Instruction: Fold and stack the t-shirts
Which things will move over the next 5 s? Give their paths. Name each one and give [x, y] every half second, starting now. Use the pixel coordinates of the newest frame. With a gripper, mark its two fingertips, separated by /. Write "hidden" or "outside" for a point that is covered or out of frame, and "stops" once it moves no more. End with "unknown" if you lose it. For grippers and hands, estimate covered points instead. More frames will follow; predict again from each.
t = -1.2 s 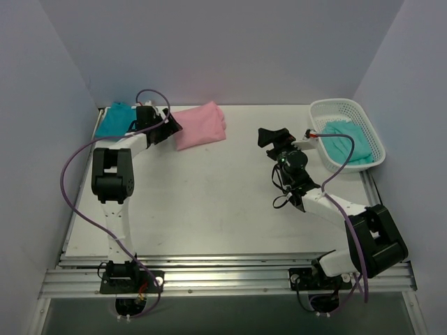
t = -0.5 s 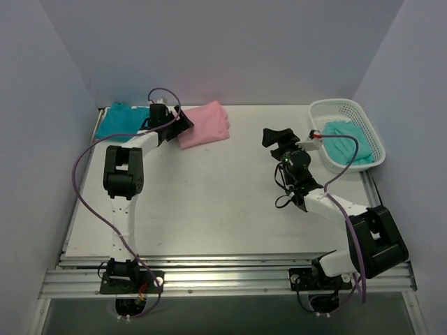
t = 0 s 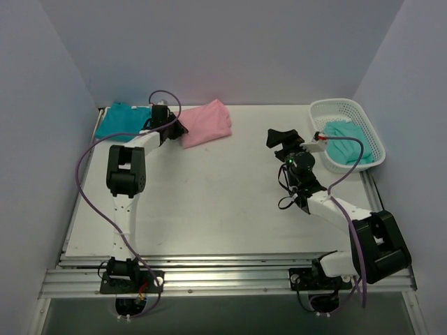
folded pink t-shirt: [205, 124] [205, 120] [190, 120] [173, 118] [153, 112] [134, 113] [128, 117] stops
robot's left gripper: [185, 132]/[187, 130] [185, 125]/[185, 125] [179, 118]/[180, 118] [150, 116]/[151, 116] [138, 103]/[138, 102] [111, 96]/[112, 95] [90, 127]/[106, 117] [93, 106]/[112, 97] [108, 75]/[133, 65] [128, 151]/[154, 144] unknown
robot's right gripper: [272, 131]/[284, 141] [277, 131]/[288, 140] [285, 130]/[294, 140] [284, 130]/[293, 139] [282, 129]/[290, 139] [283, 129]/[291, 139] [289, 131]/[296, 141] [289, 132]/[296, 142] [284, 133]/[291, 143] [239, 129]/[258, 136] unknown

